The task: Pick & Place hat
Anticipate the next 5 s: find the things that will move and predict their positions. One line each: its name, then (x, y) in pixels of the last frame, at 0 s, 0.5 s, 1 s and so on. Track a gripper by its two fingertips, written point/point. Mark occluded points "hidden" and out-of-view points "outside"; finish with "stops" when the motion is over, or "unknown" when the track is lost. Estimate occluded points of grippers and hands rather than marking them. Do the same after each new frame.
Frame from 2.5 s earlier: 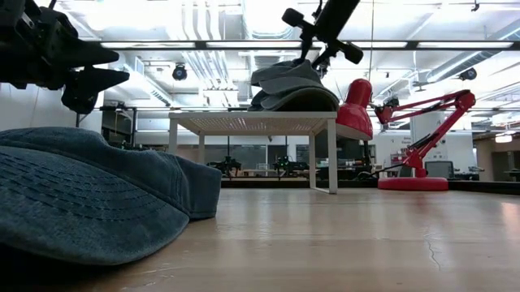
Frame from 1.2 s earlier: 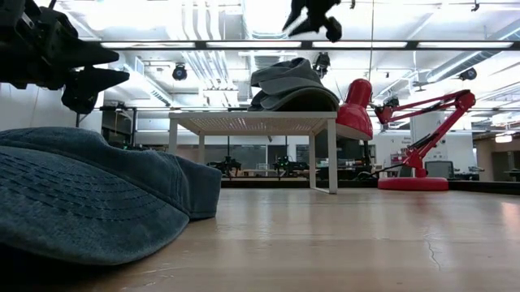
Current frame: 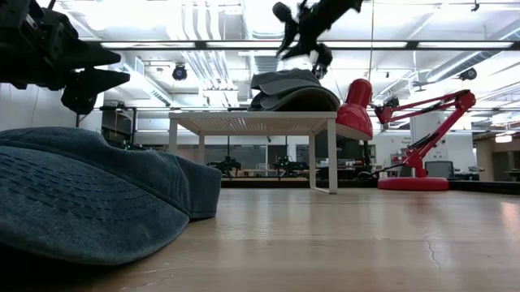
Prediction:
robot's left gripper: (126, 82)/(119, 66) (127, 80)/(119, 63) (127, 73)/(119, 57) (125, 67)/(117, 52) (118, 45)/(109, 24) (14, 51)/(15, 18) outside outside outside outside outside
robot's right gripper: (275, 57)/(278, 60) (297, 16)/(300, 20) (312, 7)/(314, 12) (343, 16)/(343, 22) (363, 35)/(363, 41) (379, 39)/(378, 46) (383, 50)/(382, 57) stops

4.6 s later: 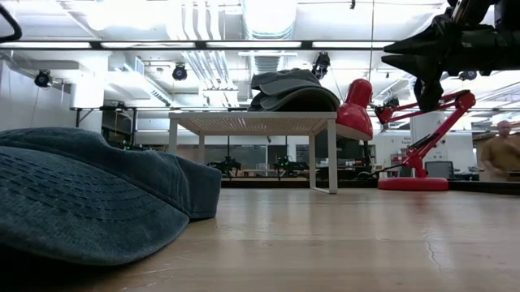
blue denim baseball cap: hidden hidden hidden hidden (7, 134) (18, 108) (43, 58) (109, 38) (176, 39) (193, 51) (200, 77)
blue denim baseball cap: (99, 193) (101, 193) (103, 194) (106, 195) stops
robot's left gripper: outside outside outside outside outside outside outside outside outside (189, 20)/(189, 20) (200, 51)/(200, 51)

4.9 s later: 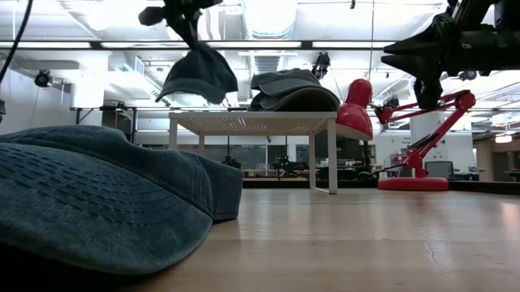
blue denim baseball cap: (199, 75) (205, 82) (211, 89) (217, 97) stops
robot's left gripper: (196, 47)/(196, 47) (211, 66)/(211, 66) (229, 73)/(229, 73) (226, 78)/(226, 78) (227, 80)/(227, 80) (227, 80)/(230, 79) (223, 78)/(233, 74) stops

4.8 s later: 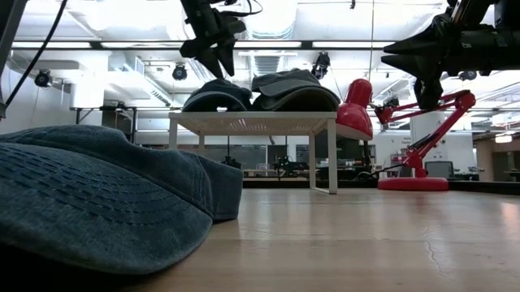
robot's left gripper: (222, 76)/(231, 72) (221, 76)/(234, 71) (222, 74)/(233, 69) (225, 60)/(235, 55) (183, 62)/(197, 55) (154, 59)/(175, 52) (110, 111)/(137, 109) (106, 144)/(135, 141) (108, 155)/(135, 154) (103, 190)/(131, 189) (90, 192)/(96, 193)

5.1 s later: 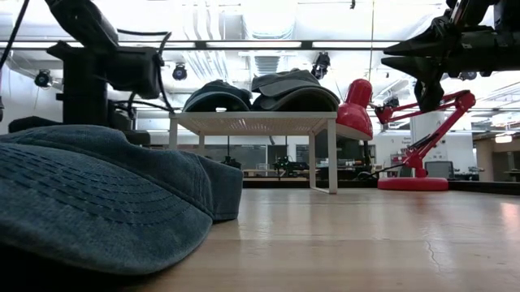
blue denim baseball cap: hidden (55, 151) (62, 73) (130, 26) (172, 13) (189, 34) (206, 54) (214, 73) (220, 89) stops
robot's left gripper: (87, 192)/(89, 192) (68, 158)/(70, 159) (85, 89)/(86, 89) (143, 30)/(143, 30) (175, 12)/(176, 12) (186, 26)/(187, 26) (206, 48)/(206, 47) (217, 80)/(218, 80) (219, 91)/(221, 90) (221, 92)/(225, 91) (223, 82)/(233, 79)

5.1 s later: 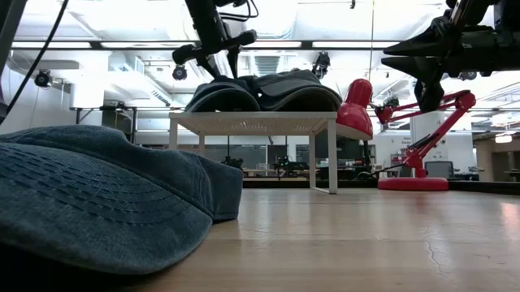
blue denim baseball cap: (110, 196) (110, 196) (110, 196) (110, 196) (110, 196) (110, 196) (110, 196) (109, 196) (108, 196) (109, 193) (109, 172)
robot's left gripper: (223, 80)/(235, 77) (220, 79)/(236, 73) (218, 63)/(235, 55) (227, 27)/(244, 12) outside (158, 9)/outside (141, 17)/outside (78, 105)/(136, 80) (49, 241)/(112, 228) (78, 243)/(82, 243) (112, 148)/(115, 147)
robot's right gripper: (384, 52)/(382, 59) (384, 52)/(382, 59) (384, 52)/(382, 59) (384, 52)/(382, 59) (384, 52)/(382, 59) (384, 52)/(382, 58) (384, 53)/(382, 60) (384, 58)/(382, 64) (384, 63)/(383, 70) stops

